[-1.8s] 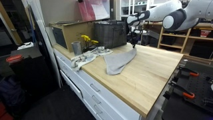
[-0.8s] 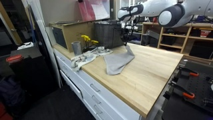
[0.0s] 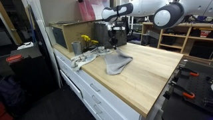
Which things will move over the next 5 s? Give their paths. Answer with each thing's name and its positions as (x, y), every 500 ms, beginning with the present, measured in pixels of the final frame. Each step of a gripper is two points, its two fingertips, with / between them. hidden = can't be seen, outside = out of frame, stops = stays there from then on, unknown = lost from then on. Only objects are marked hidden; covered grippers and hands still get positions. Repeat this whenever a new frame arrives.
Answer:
gripper: (115, 50)/(115, 50) (114, 51)/(114, 52) (113, 52)/(112, 52) (107, 54)/(107, 54) (105, 54)/(105, 54) (113, 47)/(112, 48) (123, 45)/(121, 45) (120, 46)/(120, 46) (120, 46)/(120, 46) (111, 49)/(110, 51) (107, 55)/(107, 57)

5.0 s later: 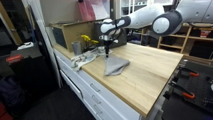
grey cloth: (115, 65) (115, 65) (115, 65) (114, 64) (113, 62) (113, 60) (112, 60) (112, 60) (110, 61) (110, 62) (110, 63)
gripper: (107, 55)/(107, 57) (108, 56)/(108, 58) (107, 58)/(107, 59) (108, 56)/(108, 56) (110, 52)/(110, 53) (109, 50)/(109, 50) (106, 50)/(106, 51) (103, 51)/(103, 52) (99, 56)/(99, 56) (99, 58)/(99, 58) (102, 58)/(103, 58)

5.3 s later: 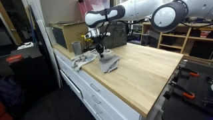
grey cloth: (110, 63) (108, 66) (107, 67) (107, 67) (107, 67) (107, 67) (106, 67) (105, 68) stops
gripper: (101, 58)/(102, 58) (98, 63)/(98, 63) (96, 70)/(98, 71) (92, 68)/(97, 70) (97, 64)/(101, 66) (105, 62)/(107, 63) (104, 62)/(104, 62) (103, 62)/(103, 63) (102, 62)/(102, 62) (99, 62)/(101, 62) (98, 62)/(99, 63)

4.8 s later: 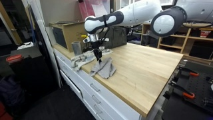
grey cloth: (104, 68) (104, 68) (104, 69) (104, 69) (104, 70) (105, 71) (107, 72) stops
gripper: (98, 61)/(100, 62) (98, 62)/(98, 63) (98, 64)/(98, 64) (99, 65)/(99, 66) (98, 66)/(98, 66) (101, 63)/(101, 63) (112, 59)/(114, 58) (107, 54)/(111, 52) (105, 52)/(107, 53) (105, 59)/(108, 59) (108, 65)/(109, 65)

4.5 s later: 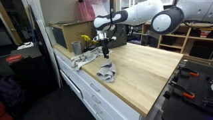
grey cloth: (107, 72) (107, 71) (107, 70) (108, 67) (111, 62) (114, 59) stops
gripper: (105, 58)/(108, 59) (107, 65)/(109, 65) (108, 66)/(109, 66) (111, 62)/(111, 62) (116, 58)/(116, 59) (122, 55)/(121, 55) (123, 50)/(119, 52) (117, 46)/(113, 47) (112, 48)/(108, 48) (115, 53)/(109, 54) (117, 59)/(113, 61)

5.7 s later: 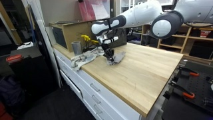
gripper: (113, 62)/(113, 62) (108, 60)/(106, 61) (101, 53)/(96, 57) (99, 46)/(95, 50) (96, 38)/(93, 41) (95, 31)/(92, 33) (92, 22)/(88, 22) (94, 9)/(90, 7) outside outside outside

